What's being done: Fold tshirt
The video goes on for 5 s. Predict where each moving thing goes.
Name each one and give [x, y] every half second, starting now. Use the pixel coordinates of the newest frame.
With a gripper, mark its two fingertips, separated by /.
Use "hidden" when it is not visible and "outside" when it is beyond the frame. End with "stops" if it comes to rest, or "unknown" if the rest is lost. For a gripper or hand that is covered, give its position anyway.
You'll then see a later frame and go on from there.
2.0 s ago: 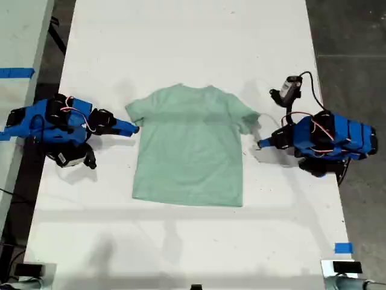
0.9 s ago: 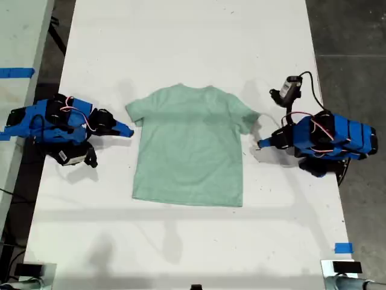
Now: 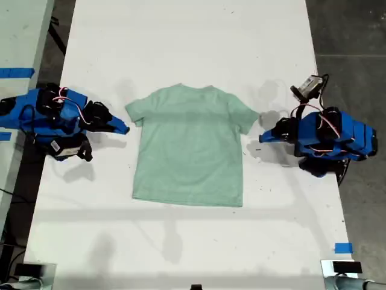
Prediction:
green t-shirt: [190, 145] [190, 145] [190, 145] [190, 145] [190, 145] [201, 140] stops
robot's left gripper: [127, 133]/[127, 133] [129, 104]/[129, 104] [127, 86]/[127, 86] [126, 85]/[130, 85] [125, 87]/[130, 87] [124, 88]/[129, 87] [123, 90]/[128, 90] [121, 91]/[126, 91] [121, 92]/[126, 92] [123, 96]/[129, 96] [131, 91]/[149, 90]
robot's right gripper: [261, 140]/[261, 140] [269, 123]/[267, 123] [271, 105]/[268, 106] [271, 95]/[254, 101] [261, 104]/[245, 110] [260, 107]/[256, 109] [260, 89]/[259, 89] [219, 101]/[219, 101] [206, 122]/[200, 125] [232, 87]/[220, 93] [246, 95]/[235, 100]

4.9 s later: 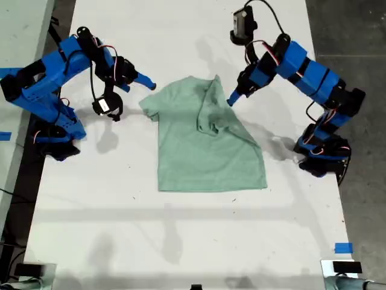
green t-shirt: [203, 140] [203, 140] [194, 136] [182, 131] [177, 128] [180, 130] stops
robot's left gripper: [131, 90]/[149, 89] [139, 97]/[156, 97] [140, 103]/[147, 104] [133, 100]/[133, 100] [130, 89]/[130, 89] [164, 88]/[165, 88] [179, 92]/[187, 93] [167, 90]/[182, 90] [147, 133]/[161, 134] [139, 149]/[153, 148] [138, 150]/[147, 150]
robot's right gripper: [245, 95]/[234, 101] [251, 95]/[240, 101] [260, 96]/[249, 101] [260, 98]/[249, 103] [262, 99]/[251, 104] [262, 100]/[251, 104] [261, 101]/[250, 105] [262, 104]/[251, 108] [259, 124]/[246, 131] [249, 134]/[236, 140] [242, 143]/[241, 144]

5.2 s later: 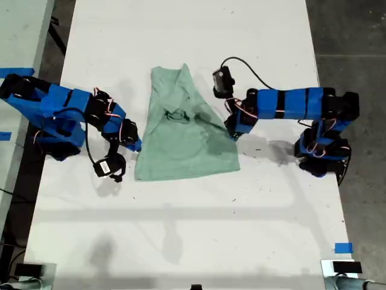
green t-shirt: [182, 132] [182, 132] [182, 132] [182, 132] [182, 132] [186, 131] [191, 130] [188, 131] [183, 132] stops
robot's left gripper: [137, 150]/[138, 149] [135, 149]/[135, 149] [135, 149]/[135, 149] [135, 149]/[135, 149] [135, 149]/[135, 149] [134, 149]/[134, 149] [134, 148]/[134, 148] [134, 148]/[134, 148] [133, 148]/[134, 148] [129, 143]/[132, 143] [137, 144]/[154, 144]
robot's right gripper: [235, 136]/[235, 136] [220, 120]/[219, 120] [242, 123]/[229, 130] [258, 128]/[246, 134] [248, 144]/[232, 151] [239, 147]/[235, 149] [246, 143]/[245, 143] [215, 156]/[215, 156] [214, 159]/[200, 168] [236, 121]/[224, 127] [241, 122]/[229, 127]

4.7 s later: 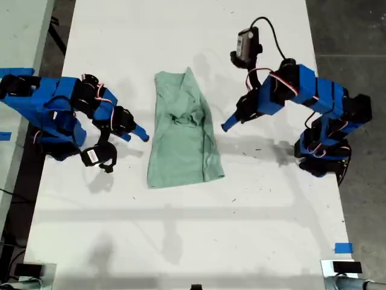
green t-shirt: [183, 132] [183, 132] [179, 132] [172, 133] [177, 130] stops
robot's left gripper: [131, 140]/[141, 140] [143, 149]/[159, 150] [151, 154]/[155, 154] [135, 146]/[136, 146] [167, 151]/[167, 151] [161, 145]/[177, 149] [140, 141]/[155, 142] [137, 150]/[151, 151] [149, 162]/[163, 164] [150, 172]/[160, 174] [154, 178]/[155, 178]
robot's right gripper: [240, 120]/[228, 125] [242, 123]/[231, 128] [246, 125]/[235, 130] [248, 126]/[237, 131] [249, 127]/[238, 132] [249, 129]/[237, 133] [241, 141]/[223, 149] [221, 153]/[202, 162] [215, 161]/[198, 171] [210, 166]/[195, 174] [204, 173]/[204, 173]

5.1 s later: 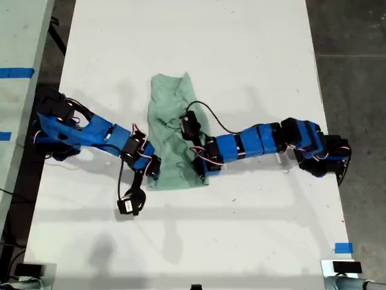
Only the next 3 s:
green t-shirt: [176, 134] [170, 133] [166, 130] [167, 123] [168, 120] stops
robot's left gripper: [154, 180]/[154, 180] [155, 196]/[155, 196] [153, 138]/[153, 138] [139, 109]/[146, 106] [114, 77]/[124, 69] [130, 106]/[136, 100] [135, 127]/[137, 124]
robot's right gripper: [204, 174]/[204, 174] [201, 176]/[200, 176] [177, 124]/[177, 125] [173, 102]/[165, 103] [228, 66]/[217, 65] [263, 107]/[256, 107] [262, 141]/[259, 140]

